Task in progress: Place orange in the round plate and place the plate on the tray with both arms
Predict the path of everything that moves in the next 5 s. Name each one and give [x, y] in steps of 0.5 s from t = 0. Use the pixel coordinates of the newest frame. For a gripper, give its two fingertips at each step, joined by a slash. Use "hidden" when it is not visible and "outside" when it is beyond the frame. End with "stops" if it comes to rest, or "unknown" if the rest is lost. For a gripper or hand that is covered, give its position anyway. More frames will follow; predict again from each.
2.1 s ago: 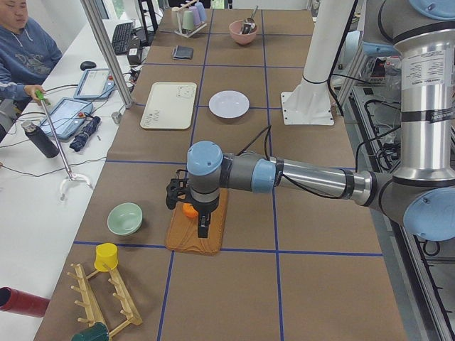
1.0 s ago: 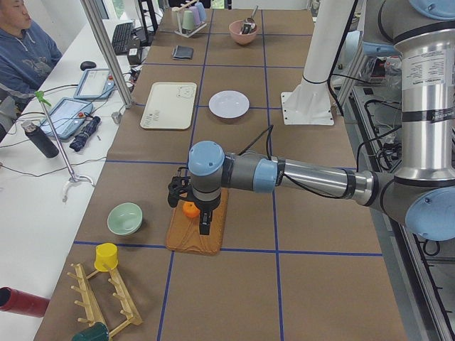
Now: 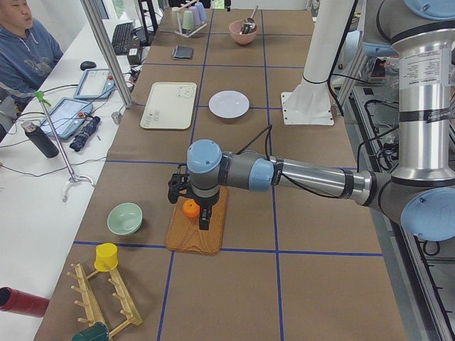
orange: [191, 208] [191, 208] [191, 208] [191, 208] [191, 208] [191, 208] [191, 208] [191, 195] [192, 151] [207, 107] [219, 102]
robot's left gripper: [205, 225]/[209, 201] [190, 222]/[195, 199] [186, 218]/[191, 198] [187, 217]/[192, 197] [188, 218]/[194, 200] [188, 218]/[194, 200] [188, 217]/[194, 200] [186, 205]/[190, 192] [191, 159]/[190, 147] [208, 116]/[204, 106] [226, 103]/[223, 94]
robot's right gripper: [228, 12]/[226, 7] [229, 17]/[227, 11] [230, 20]/[226, 15] [230, 21]/[226, 16] [230, 22]/[226, 17] [229, 23]/[226, 18] [229, 23]/[225, 18] [228, 23]/[224, 18] [226, 24]/[223, 19] [228, 36]/[225, 32] [231, 51]/[230, 47]

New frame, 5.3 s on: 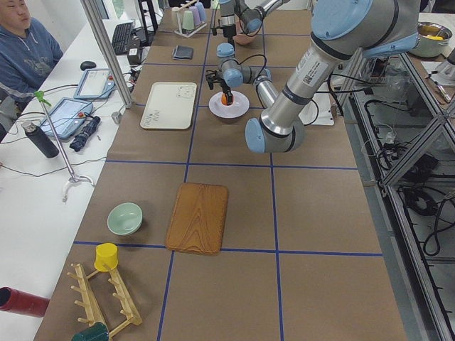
robot's left gripper: [229, 105]/[226, 96] [228, 108]/[225, 99] [229, 109]/[226, 101] [229, 109]/[225, 98] [228, 109]/[225, 97] [224, 110]/[221, 97] stops
robot's right gripper: [233, 58]/[232, 55] [232, 67]/[232, 65] [232, 74]/[232, 72] [230, 78]/[232, 77] [231, 84]/[235, 85] [235, 87]/[239, 90] [235, 87]/[239, 91] [237, 87]/[241, 93] [237, 88]/[240, 93] [236, 90]/[238, 94] [233, 91]/[236, 95]

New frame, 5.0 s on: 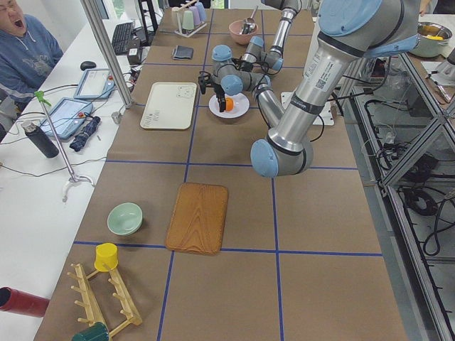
orange: [227, 104] [223, 103] [219, 102] [213, 102] [196, 102] [179, 102] [164, 102] stops
white round plate: [229, 104] [226, 102] [222, 100] [216, 99] [200, 99] [183, 99] [169, 100] stops
robot's left gripper: [222, 112]/[219, 99] [222, 112]/[219, 98] [221, 110]/[218, 96] [221, 109]/[218, 95] [221, 109]/[218, 95] [222, 108]/[219, 95] [222, 109]/[219, 95] [221, 111]/[219, 97] [218, 127]/[217, 113] [212, 148]/[215, 133] [203, 175]/[210, 159]
robot's right gripper: [233, 91]/[236, 95] [232, 93]/[233, 96] [231, 92]/[231, 92] [224, 84]/[224, 85] [202, 85]/[202, 85] [184, 90]/[184, 91] [181, 91]/[184, 94] [189, 79]/[198, 87] [194, 60]/[202, 64] [196, 28]/[200, 29] [201, 15]/[201, 12]

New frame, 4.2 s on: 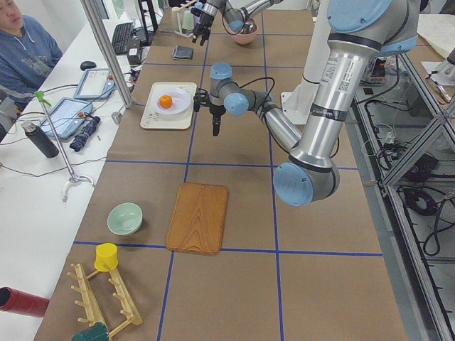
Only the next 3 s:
robot's left gripper: [216, 134]/[216, 120] [208, 158]/[213, 143] [200, 184]/[208, 167] [195, 203]/[203, 183] [196, 211]/[203, 189] [196, 207]/[200, 185] [200, 211]/[205, 188]
robot's right gripper: [193, 46]/[200, 49] [199, 22]/[201, 21] [202, 12]/[202, 9] [204, 5]/outside [210, 3]/outside [215, 4]/outside [217, 6]/outside

